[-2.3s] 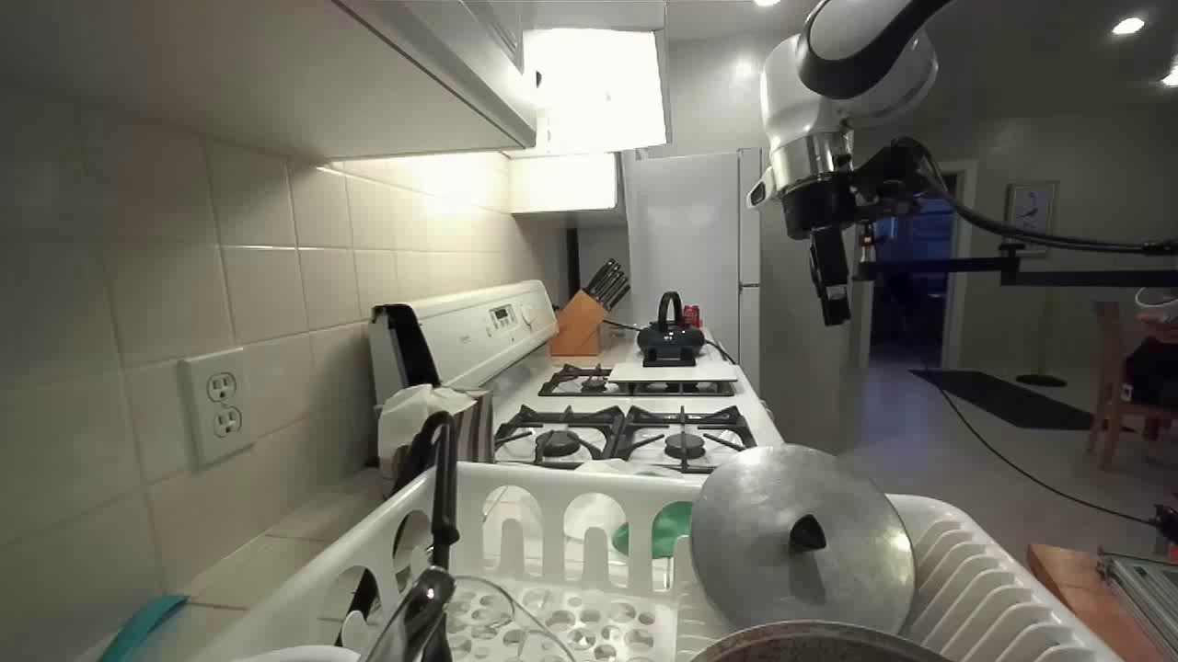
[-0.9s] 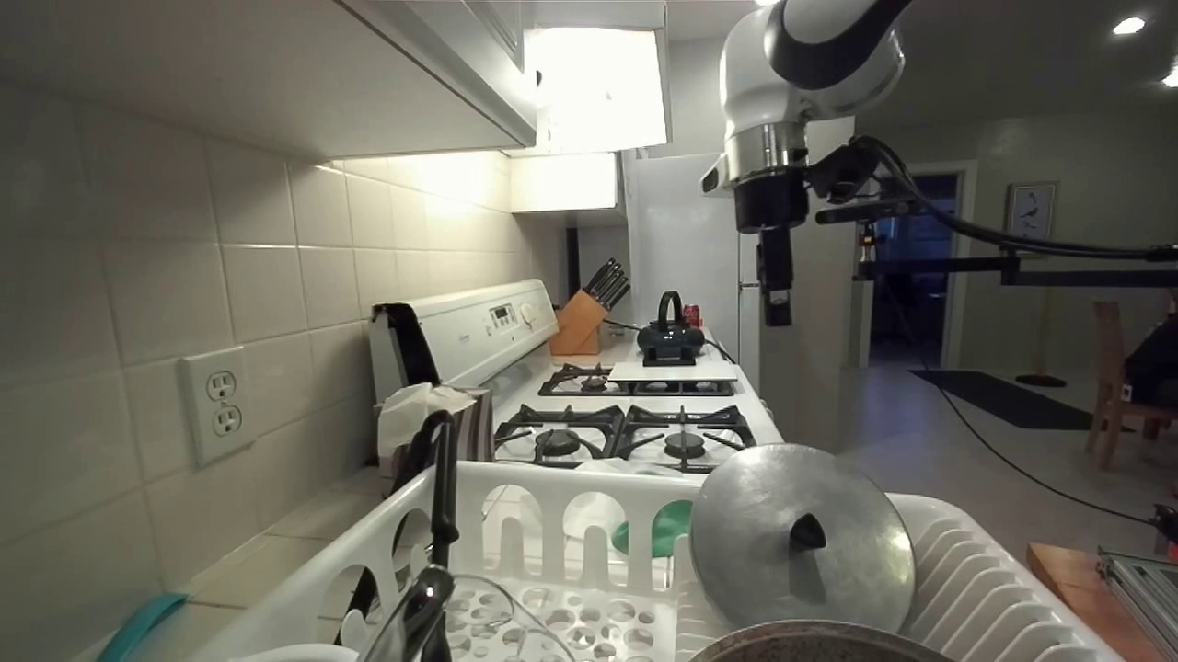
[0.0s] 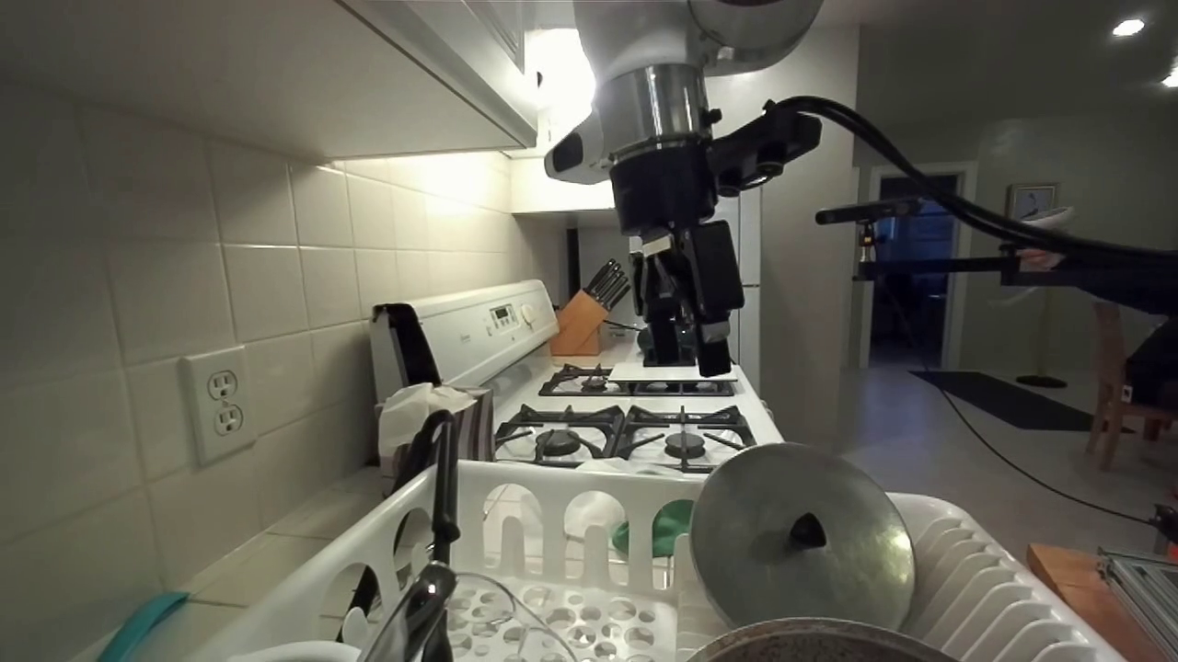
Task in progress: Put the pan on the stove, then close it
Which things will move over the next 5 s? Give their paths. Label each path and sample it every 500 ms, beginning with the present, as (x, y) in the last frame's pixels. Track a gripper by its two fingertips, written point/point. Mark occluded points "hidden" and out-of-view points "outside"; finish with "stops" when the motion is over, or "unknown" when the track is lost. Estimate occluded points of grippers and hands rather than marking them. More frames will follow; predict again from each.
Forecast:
metal pan with black handle: (823, 649) (823, 649) (819, 650) (814, 652) (810, 653) (904, 618) (991, 575) (997, 484) (924, 394) (875, 307) (872, 302)
silver lid with black knob: (803, 542) (803, 542) (810, 548) (817, 555) (825, 561) stops
gripper: (670, 363)/(714, 376) (636, 454)/(676, 504) (694, 631)/outside outside outside (814, 618)/(818, 625) (908, 474)/(909, 478) (953, 407)/(954, 410) (898, 348)/(896, 349) (921, 289)/(917, 288) (953, 293)/(949, 293)

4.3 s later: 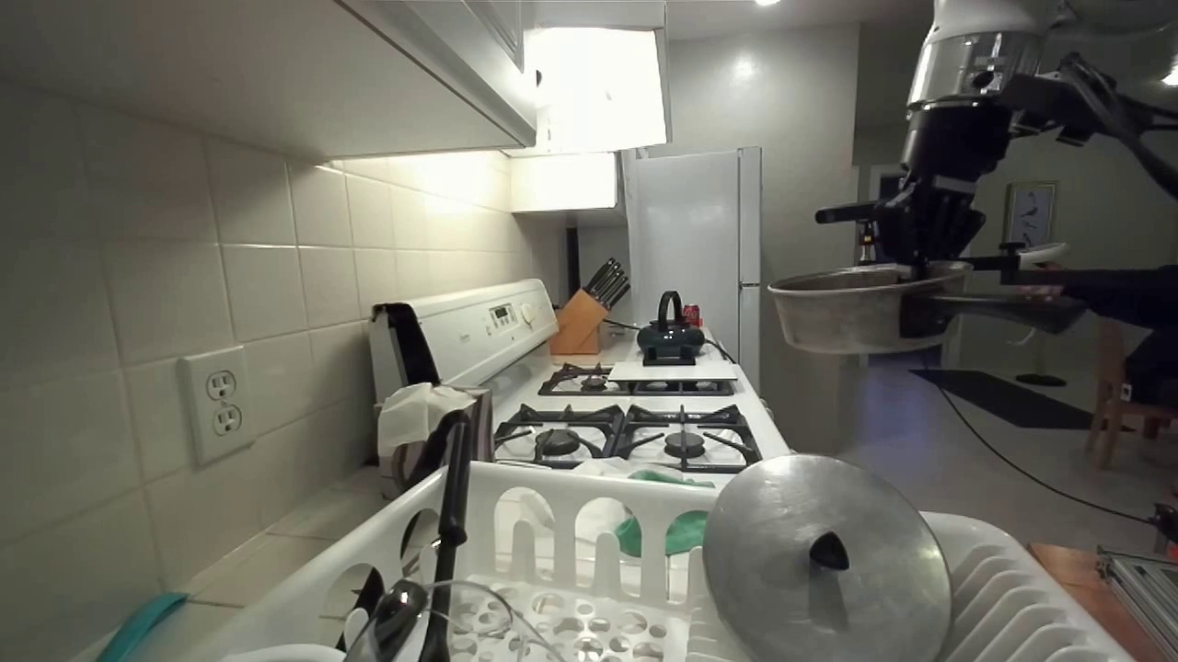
metal pan with black handle: (876, 309) (873, 304) (870, 298) (856, 299) (799, 324) (742, 349) (705, 374) (695, 378) (693, 391) (688, 398) (682, 405)
gripper: (908, 301)/(905, 301) (953, 290)/(949, 289) (948, 296)/(944, 295) (906, 295)/(903, 295) (824, 311)/(821, 310) (774, 342)/(771, 342) (752, 374)/(749, 374) (743, 376)/(740, 376) (739, 393)/(736, 393) (734, 404)/(731, 403) (726, 408)/(723, 408)

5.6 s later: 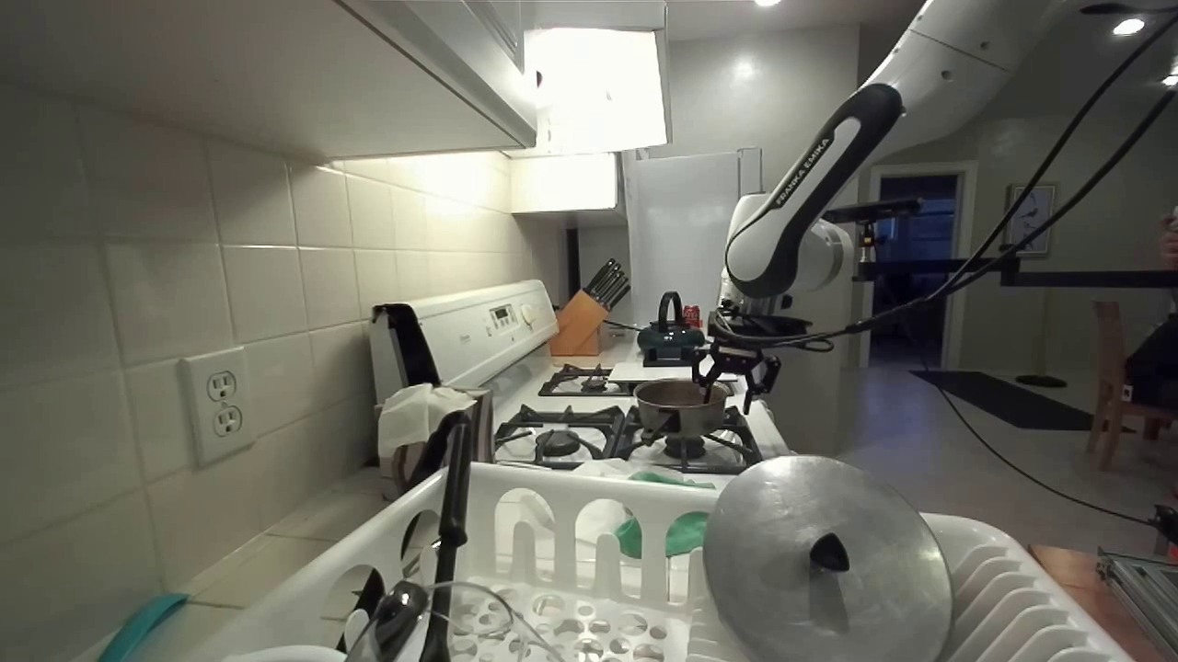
gripper: (744, 411)/(708, 406) (764, 378)/(713, 383) (743, 386)/(694, 402) (743, 416)/(706, 447) (757, 415)/(728, 450) (727, 397)/(709, 439) (676, 371)/(683, 428) (640, 411)/(686, 481) (630, 447)/(697, 522) (671, 486)/(774, 589) (829, 510)/outside

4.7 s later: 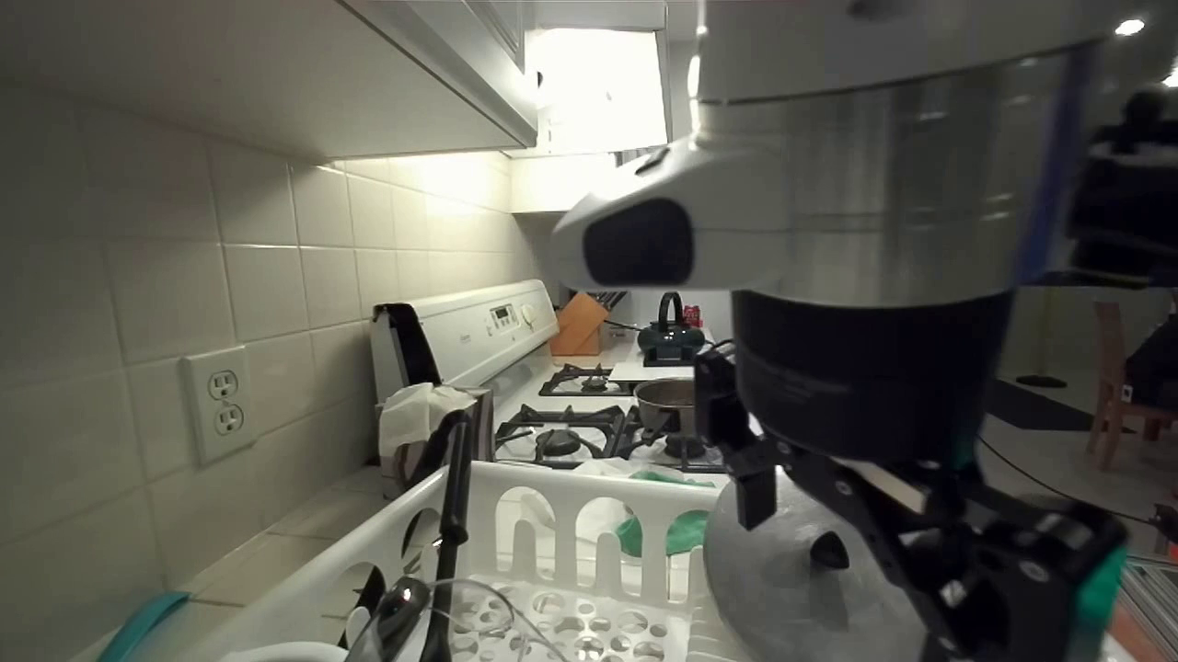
gripper: (757, 520)/outside (843, 486)/(991, 618) (819, 465)/(922, 568) (777, 477)/(872, 581) (748, 528)/(860, 655) (792, 498)/(912, 633) (799, 484)/(902, 612) (791, 478)/(883, 597) (797, 488)/(884, 601) (805, 500)/(873, 589) (798, 510)/(859, 592)

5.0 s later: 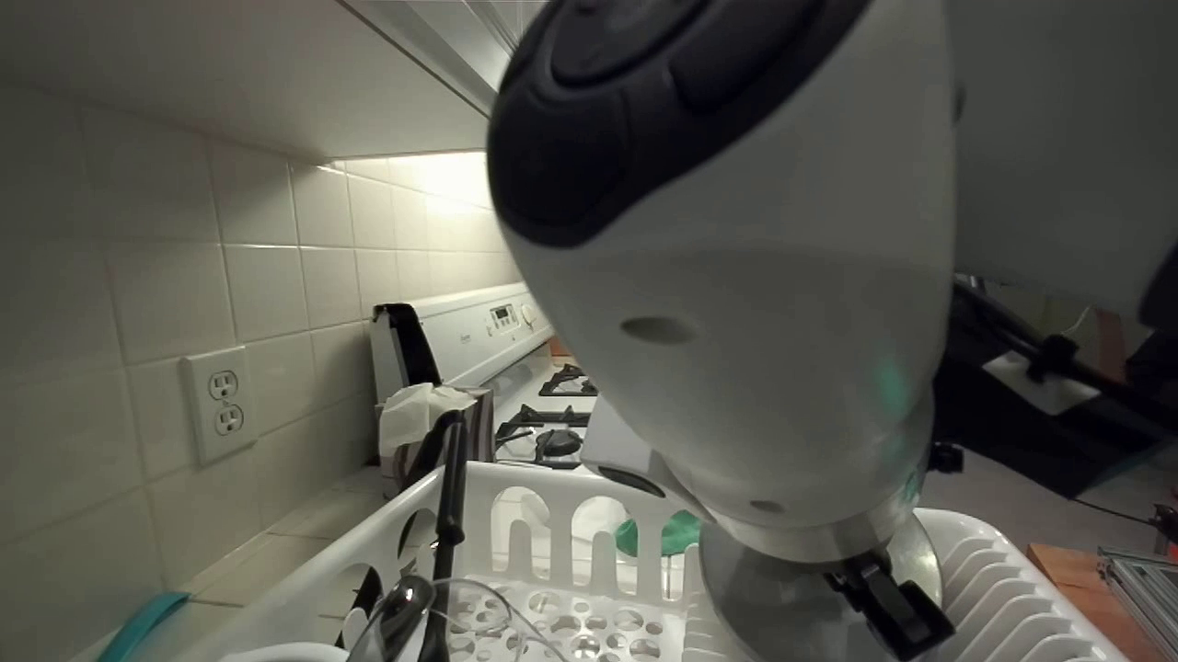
silver lid with black knob: (821, 565) (821, 563) (843, 535) (837, 476) (832, 417) (846, 405) (831, 376) (808, 327) (801, 323) (796, 324) (777, 329)
gripper: (798, 510)/(859, 592) (810, 534)/(834, 566) (834, 481)/(859, 511) (863, 361)/(881, 388) (841, 388)/(848, 409) (860, 379)/(866, 397) (842, 350)/(841, 364) (820, 310)/(811, 318) (811, 309)/(799, 311) (809, 310)/(796, 313) (794, 314)/(781, 316)

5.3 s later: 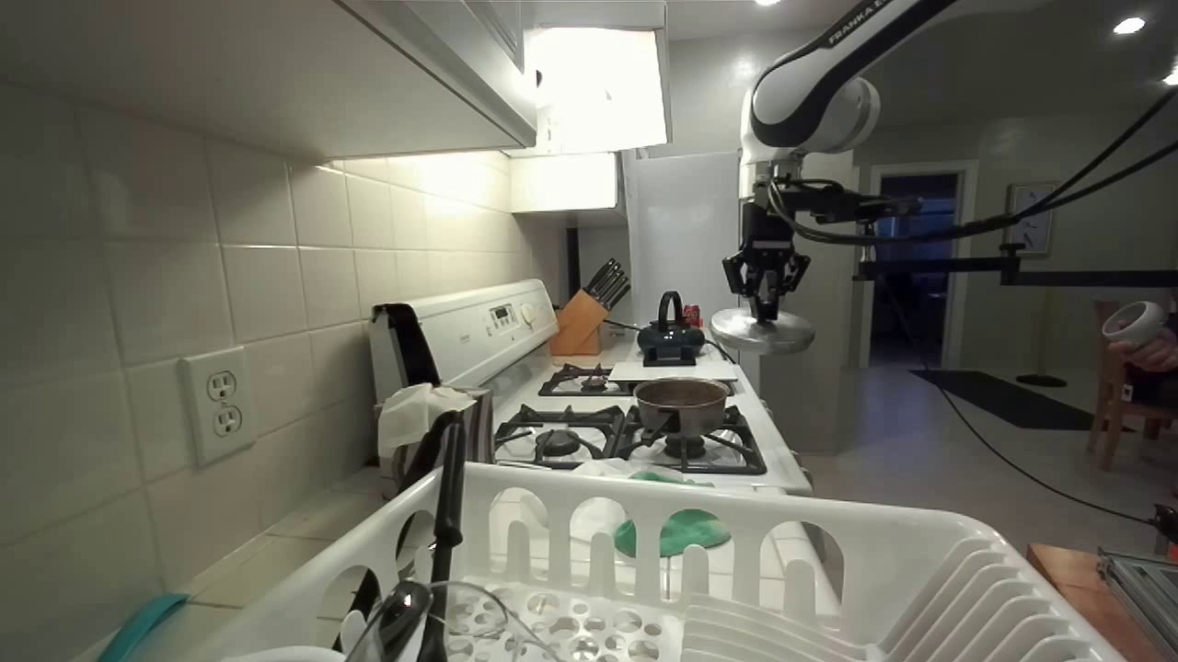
silver lid with black knob: (762, 331) (739, 341) (716, 352) (697, 360) (686, 366) (674, 371) (674, 374) (681, 377) stops
gripper: (773, 319)/(759, 320) (741, 328)/(728, 328) (723, 344)/(710, 343) (707, 352)/(694, 352) (695, 361)/(682, 361) (684, 363)/(671, 363) (682, 364)/(669, 365) (690, 367)/(677, 368) stops

